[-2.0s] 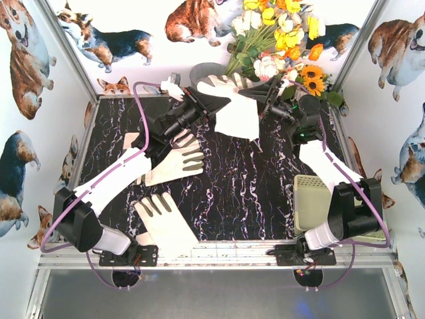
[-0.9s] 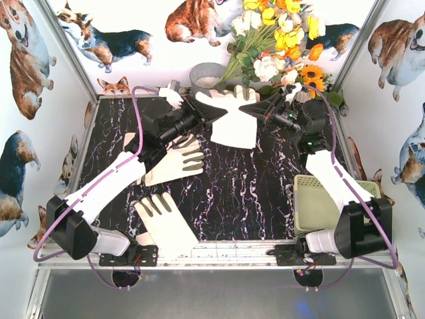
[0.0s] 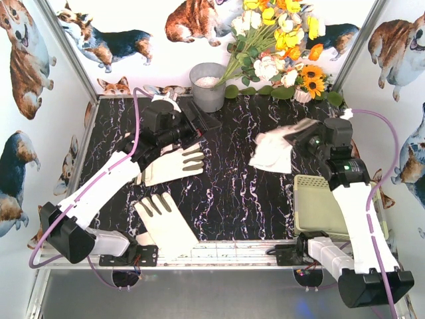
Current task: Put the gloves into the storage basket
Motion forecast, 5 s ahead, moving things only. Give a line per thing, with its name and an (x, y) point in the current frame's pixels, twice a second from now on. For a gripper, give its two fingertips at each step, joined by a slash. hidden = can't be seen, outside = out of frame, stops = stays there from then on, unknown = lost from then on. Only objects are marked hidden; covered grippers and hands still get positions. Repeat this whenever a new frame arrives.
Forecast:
cream work glove with olive finger sides: (280, 146) (334, 163) (344, 182) (340, 195) (334, 204) (333, 209) (333, 208) (333, 207) (333, 210) stops
left gripper: (220, 122)/(210, 137) (203, 125)/(194, 138) (192, 129)/(180, 142) (189, 131)/(175, 144) (187, 132)/(172, 145) (186, 133)/(169, 146) (184, 134)/(166, 146) (183, 134)/(166, 146) (183, 134)/(165, 146) (181, 136)/(162, 148) (179, 137)/(161, 149)
right gripper: (284, 137)/(286, 140) (321, 155)/(323, 158) (321, 176)/(323, 180) (317, 192)/(320, 195) (316, 205)/(320, 209) (320, 216)/(324, 220) (317, 218)/(322, 221) (317, 216)/(323, 221) (320, 209)/(329, 223) (315, 198)/(327, 223) (308, 195)/(316, 225)

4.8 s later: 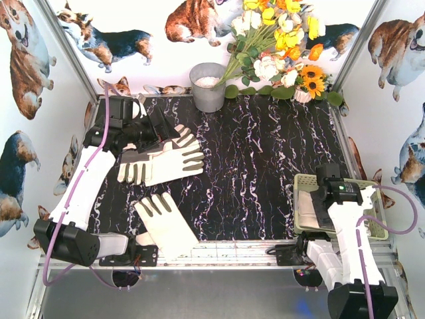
left gripper: (180, 136)/(161, 148) (179, 137)/(160, 149) (178, 138)/(160, 150) (178, 138)/(159, 150) (178, 139)/(159, 151) (176, 140)/(157, 151) (175, 138)/(155, 150) (174, 138)/(153, 150) (170, 140)/(148, 151) (162, 142)/(143, 155) (157, 145)/(143, 158)
right gripper: (311, 193)/(321, 227) (305, 197)/(311, 223) (305, 199)/(311, 223) (305, 201)/(312, 223) (305, 204)/(312, 224) (300, 203)/(311, 227) (299, 198)/(311, 225) (302, 202)/(312, 223) (304, 198)/(316, 220) (300, 179)/(317, 200) (294, 162)/(311, 181)

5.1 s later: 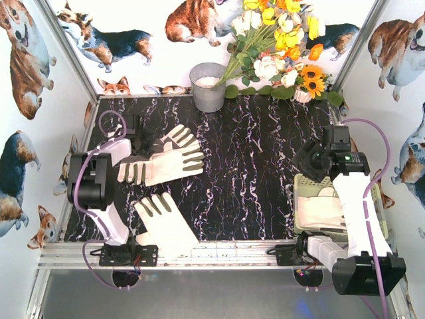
cream work glove with grey band: (136, 158) (135, 154) (131, 156) (130, 157) (128, 159) (122, 160) (155, 146) (211, 157) (230, 163) (239, 162) (228, 135)
left gripper: (157, 146)/(144, 158) (155, 142)/(144, 154) (145, 141)/(134, 152) (147, 142)/(132, 152) (144, 145)/(135, 151) (133, 144)/(128, 148) (165, 146)/(161, 149) (214, 162)/(210, 165) (230, 168)/(225, 173) (234, 167)/(224, 179) (217, 138)/(214, 154)
right gripper: (292, 161)/(309, 179) (291, 160)/(308, 179) (290, 159)/(308, 178) (290, 159)/(307, 179) (291, 160)/(308, 179) (292, 152)/(308, 168) (266, 139)/(283, 151) (247, 137)/(258, 157) (246, 139)/(254, 156) (243, 147)/(246, 149) (240, 127)/(244, 129)

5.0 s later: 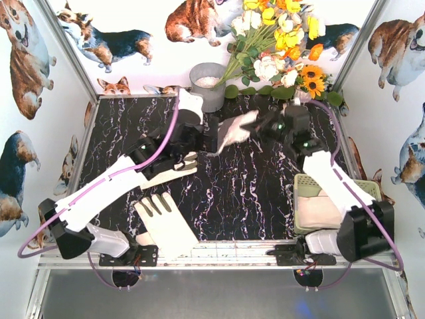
cream work glove with grey band: (228, 134) (225, 180) (228, 181) (228, 181) (228, 181) (232, 180) (232, 182) (231, 182) (230, 181) (228, 175) (229, 175)
left gripper: (217, 138)/(214, 154) (219, 153)/(214, 167) (207, 172)/(189, 185) (213, 181)/(191, 191) (218, 177)/(198, 187) (221, 170)/(203, 179) (221, 166)/(207, 177) (219, 168)/(208, 178) (218, 168)/(208, 178) (217, 164)/(207, 174) (216, 155)/(202, 165)
right gripper: (240, 126)/(244, 129) (240, 174)/(254, 177) (255, 164)/(267, 174) (241, 157)/(256, 161) (235, 159)/(249, 163) (236, 165)/(250, 169) (239, 174)/(251, 177) (240, 179)/(249, 182) (240, 182)/(247, 186) (238, 177)/(246, 180) (238, 165)/(248, 173)

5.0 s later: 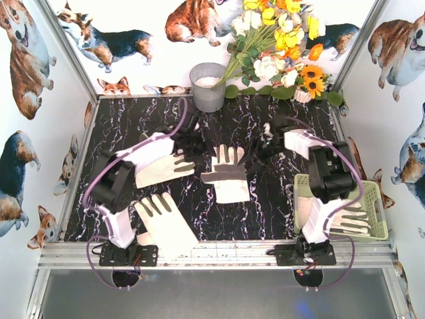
cream work glove with olive finger sides: (165, 226) (165, 226) (165, 226) (165, 226) (165, 225) (166, 225) (168, 224) (170, 217) (172, 202) (177, 196) (177, 196)
left gripper: (216, 154)/(202, 164) (182, 164)/(165, 176) (154, 186)/(136, 206) (147, 197)/(134, 210) (145, 186)/(135, 199) (145, 201)/(135, 213) (151, 199)/(144, 206) (156, 192)/(152, 196) (167, 177)/(163, 181) (179, 162)/(166, 172) (177, 169)/(163, 175)
right gripper: (238, 164)/(248, 173) (250, 160)/(258, 170) (252, 163)/(260, 173) (251, 168)/(261, 178) (249, 169)/(259, 178) (242, 170)/(254, 178) (242, 170)/(254, 178) (238, 170)/(249, 178) (226, 170)/(238, 177) (216, 169)/(229, 175) (216, 169)/(229, 174)

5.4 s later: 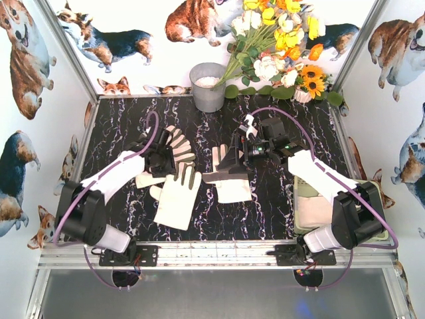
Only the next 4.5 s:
cream work glove with olive finger sides: (177, 196) (177, 196) (177, 198) (177, 197) (180, 187) (190, 171) (205, 161) (212, 152) (217, 143) (218, 147)
left gripper: (176, 174)/(161, 177) (179, 178)/(164, 182) (181, 185)/(165, 189) (181, 186)/(173, 187) (179, 178)/(174, 180) (185, 163)/(182, 166) (198, 153)/(194, 156) (205, 142)/(201, 145) (204, 132)/(197, 143) (209, 133)/(199, 146)
right gripper: (216, 168)/(229, 173) (217, 169)/(230, 174) (217, 169)/(230, 174) (218, 168)/(230, 173) (217, 168)/(229, 173) (216, 170)/(227, 175) (212, 166)/(222, 169) (211, 157)/(217, 159) (217, 148)/(220, 150) (218, 152)/(221, 154)

